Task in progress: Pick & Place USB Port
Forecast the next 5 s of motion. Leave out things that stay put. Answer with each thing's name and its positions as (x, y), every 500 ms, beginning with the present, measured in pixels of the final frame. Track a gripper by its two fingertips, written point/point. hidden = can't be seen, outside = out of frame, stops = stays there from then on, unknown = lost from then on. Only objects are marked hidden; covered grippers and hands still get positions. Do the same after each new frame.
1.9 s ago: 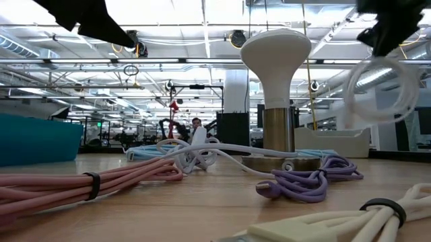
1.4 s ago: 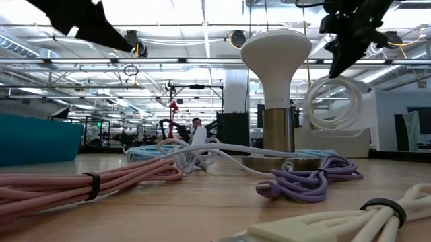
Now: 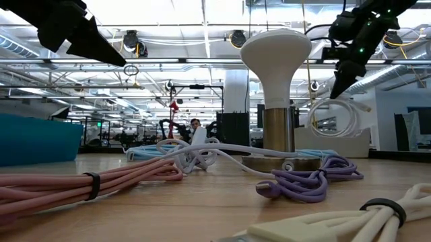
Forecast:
white coiled cable: (334, 118) (332, 123) (331, 127) (331, 130) (331, 134) stops
light blue coiled cable: (315, 155) (315, 155) (315, 155) (315, 155) (315, 155) (315, 155) (315, 155) (315, 155) (314, 155) (316, 152) (324, 130)
robot's right gripper: (332, 98)/(332, 98) (327, 97)/(327, 97) (330, 112)/(331, 112) (329, 103)/(333, 101) (303, 47)/(301, 58) (312, 25)/(305, 34) (346, 136)/(339, 129) (331, 139)/(324, 132) (322, 149)/(317, 143) (337, 165)/(334, 161) (329, 131)/(328, 130)

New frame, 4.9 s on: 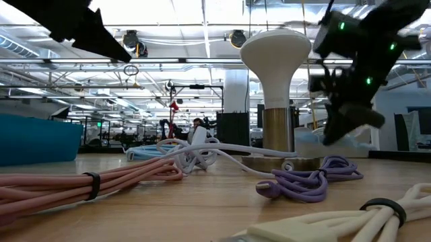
light blue coiled cable: (327, 141) (315, 86) (288, 47) (271, 33) (267, 30) (263, 26) (259, 22) (255, 17) (252, 12) (233, 7) (209, 3)
robot's left gripper: (128, 57)/(130, 58) (132, 52)/(136, 50) (190, 18)/(190, 12) (232, 19)/(230, 2) (231, 33)/(234, 8) (232, 27)/(234, 1) (246, 16)/outside (241, 3)/outside (242, 5)/outside (236, 7)/(236, 4) outside
robot's right gripper: (329, 144)/(328, 143) (315, 68)/(314, 67) (289, 57)/(289, 56) (271, 37)/(271, 35) (268, 35)/(268, 33) (263, 32)/(263, 30) (262, 32)/(262, 30) (265, 32)/(265, 30) (261, 33)/(261, 31) (253, 13)/(254, 7) outside

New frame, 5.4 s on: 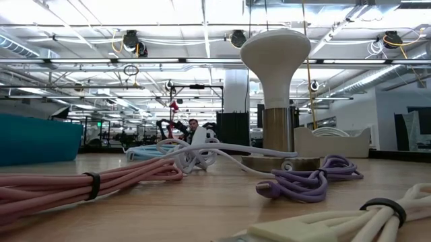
light blue coiled cable: hidden hidden hidden hidden hidden (301, 61) (309, 92) (324, 96) (328, 102) (328, 111) (327, 119)
robot's right gripper: outside outside outside outside (295, 1)/(296, 1) (297, 61)/(298, 61) (311, 99)/(311, 100) (324, 79)/(325, 79) (328, 107)/(328, 107) (329, 119)/(330, 119) (335, 128)/(336, 128)

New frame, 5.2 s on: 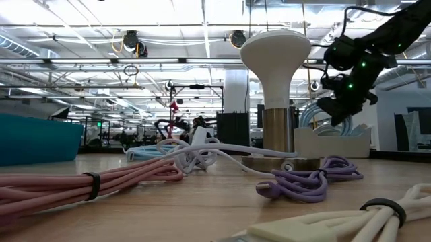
light blue coiled cable: (327, 123) (327, 123) (329, 122) (334, 120) (338, 119) (339, 122) (335, 128) stops
robot's right gripper: (334, 125)/(336, 125) (330, 123)/(338, 121) (326, 114)/(335, 113) (331, 110)/(336, 109) (352, 95)/(352, 94) (348, 101)/(348, 100) (344, 119)/(344, 118) (345, 112)/(345, 112) (341, 115)/(347, 109) (336, 103)/(339, 103) (348, 121)/(348, 121)

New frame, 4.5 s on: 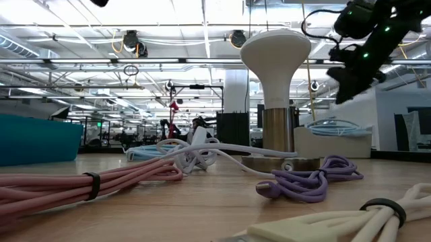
light blue coiled cable: (336, 128) (336, 128) (336, 128) (336, 128) (335, 129) (333, 129) (332, 130) (331, 130) (331, 130) (329, 132) (327, 131)
robot's right gripper: (336, 103)/(339, 103) (348, 121)/(348, 121) (353, 127)/(353, 127) (354, 125)/(354, 125) (352, 131)/(352, 131) (351, 133)/(351, 133) (343, 127)/(343, 127) (342, 129)/(342, 129) (343, 132)/(343, 132) (342, 142)/(342, 142) (337, 129)/(337, 129)

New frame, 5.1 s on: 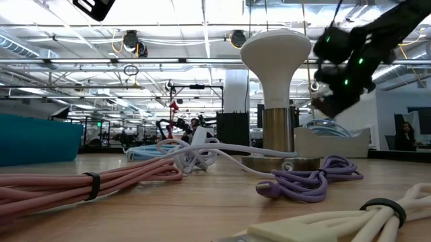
cream bundled USB cable: (360, 220) (360, 220) (360, 220) (360, 220) (360, 220) (360, 220) (360, 220) (360, 220) (360, 220) (349, 218) (360, 3)
robot's left gripper: outside outside (118, 39)/(119, 38) (128, 74)/(129, 73) (116, 42)/(114, 39) (108, 18)/(106, 15) (106, 21)/(103, 18) (105, 23)/(103, 20) (103, 24)/(101, 21) (96, 19)/(93, 16) (112, 18)/(110, 15)
robot's right gripper: (333, 118)/(333, 118) (296, 65)/(296, 65) outside outside outside (354, 59)/(340, 66) outside outside/(405, 92) outside outside outside

